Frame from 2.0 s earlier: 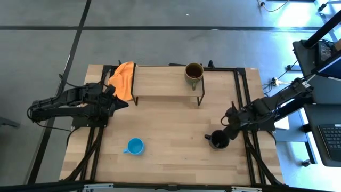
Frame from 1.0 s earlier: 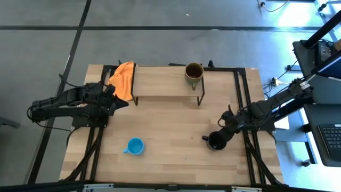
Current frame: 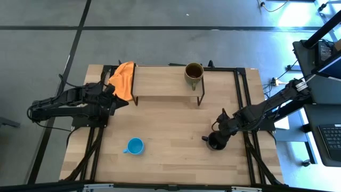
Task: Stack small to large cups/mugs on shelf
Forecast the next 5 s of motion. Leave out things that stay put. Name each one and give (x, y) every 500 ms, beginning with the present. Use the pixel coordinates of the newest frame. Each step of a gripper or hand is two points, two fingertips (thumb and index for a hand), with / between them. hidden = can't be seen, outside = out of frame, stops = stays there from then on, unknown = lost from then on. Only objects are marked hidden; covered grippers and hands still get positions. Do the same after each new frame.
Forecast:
black mug: (216, 141) (216, 141) (213, 139) (201, 130) (183, 118) (167, 103) (160, 89) (163, 80) (164, 80) (166, 79) (168, 77)
robot's right gripper: (222, 137)/(223, 135) (221, 137)/(222, 136) (218, 134)/(218, 134) (206, 124)/(206, 123) (188, 114)/(188, 113) (169, 96)/(169, 95) (166, 86)/(167, 85) (169, 76)/(170, 75) (171, 76)/(172, 75) (172, 74)/(173, 73) (172, 73)/(173, 72)

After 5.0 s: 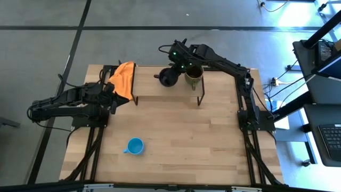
olive green mug: (194, 75) (194, 75) (194, 75) (194, 75) (194, 75) (194, 75) (195, 74) (199, 74) stops
wooden shelf with black legs: (168, 82) (168, 82) (168, 82) (168, 82) (168, 82) (168, 82) (169, 82) (173, 81) stops
robot's left gripper: (129, 100)/(129, 101) (129, 100)/(129, 101) (129, 100)/(129, 101) (129, 100)/(129, 101) (129, 99)/(129, 100) (133, 97)/(133, 98) (145, 91)/(145, 92) (153, 87)/(154, 87) (152, 91)/(152, 91) (153, 86)/(154, 87) (161, 82)/(162, 83)
robot's right gripper: (172, 73)/(173, 72) (172, 74)/(173, 73) (171, 72)/(173, 71) (170, 72)/(174, 68) (168, 68)/(172, 64) (168, 67)/(171, 64) (174, 65)/(177, 62) (174, 65)/(176, 63) (177, 67)/(178, 65) (177, 66)/(178, 64) (180, 69)/(182, 66)

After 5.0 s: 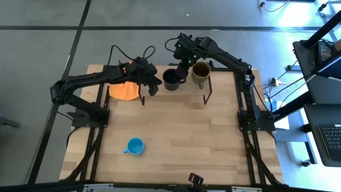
robot's left gripper: (161, 82)/(162, 83) (161, 75)/(162, 76) (161, 73)/(162, 74) (160, 78)/(161, 79) (161, 79)/(162, 80) (165, 84)/(166, 85) (165, 79)/(166, 80) (161, 82)/(162, 83) (166, 84)/(167, 85) (163, 75)/(164, 76) (164, 74)/(165, 74)
robot's right gripper: (180, 69)/(182, 66) (180, 73)/(181, 70) (179, 75)/(180, 72) (180, 69)/(181, 66) (181, 71)/(181, 68) (181, 71)/(182, 68) (182, 73)/(183, 71) (181, 72)/(182, 70) (181, 72)/(181, 69) (181, 74)/(182, 71) (181, 76)/(182, 73)

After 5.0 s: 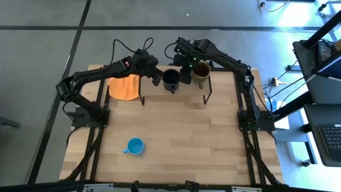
human hand: outside outside outside outside (201, 190)/(204, 187) (200, 182)/(208, 179) outside outside outside outside outside
robot's left gripper: (164, 73)/(165, 74) (157, 72)/(157, 73) (160, 80)/(161, 81) (163, 82)/(164, 83) stops
robot's right gripper: (181, 76)/(182, 73) (181, 73)/(182, 70) (180, 71)/(181, 68) (181, 69)/(182, 66) (181, 66)/(182, 63) (182, 56)/(183, 53) (200, 53)/(203, 52) (200, 60)/(203, 59) (197, 63)/(200, 62) (203, 57)/(206, 56) (205, 51)/(208, 50)

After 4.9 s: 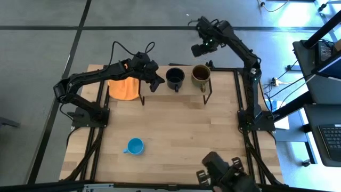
robot's left gripper: (164, 80)/(165, 81) (165, 83)/(165, 83) (164, 80)/(164, 81) (164, 80)/(164, 81) (164, 80)/(164, 81) (164, 80)/(164, 81) (140, 90)/(140, 91) (125, 110)/(125, 112) (124, 125)/(126, 127) (126, 137)/(128, 139) (131, 141)/(133, 143)
robot's right gripper: (204, 54)/(207, 53) (214, 46)/(217, 46) (218, 69)/(221, 69) (212, 74)/(214, 74) (210, 78)/(212, 77) (217, 72)/(220, 71) (223, 57)/(226, 56) (222, 55)/(226, 54) (225, 54)/(231, 51) stops

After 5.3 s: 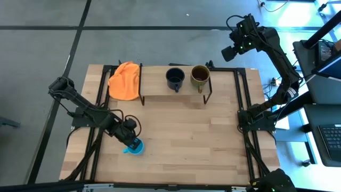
light blue cup: (135, 146) (135, 146) (135, 146) (135, 146) (135, 146) (136, 144) (139, 140) (143, 121) (145, 85) (150, 78) (153, 78)
robot's left gripper: (132, 141)/(134, 142) (133, 140)/(135, 142) (131, 136)/(132, 139) (131, 137)/(132, 139) (132, 137)/(134, 140) (132, 138)/(134, 141) (136, 135)/(136, 135) (138, 119)/(138, 119) (136, 80)/(136, 80) (145, 74)/(145, 74) (145, 77)/(145, 77)

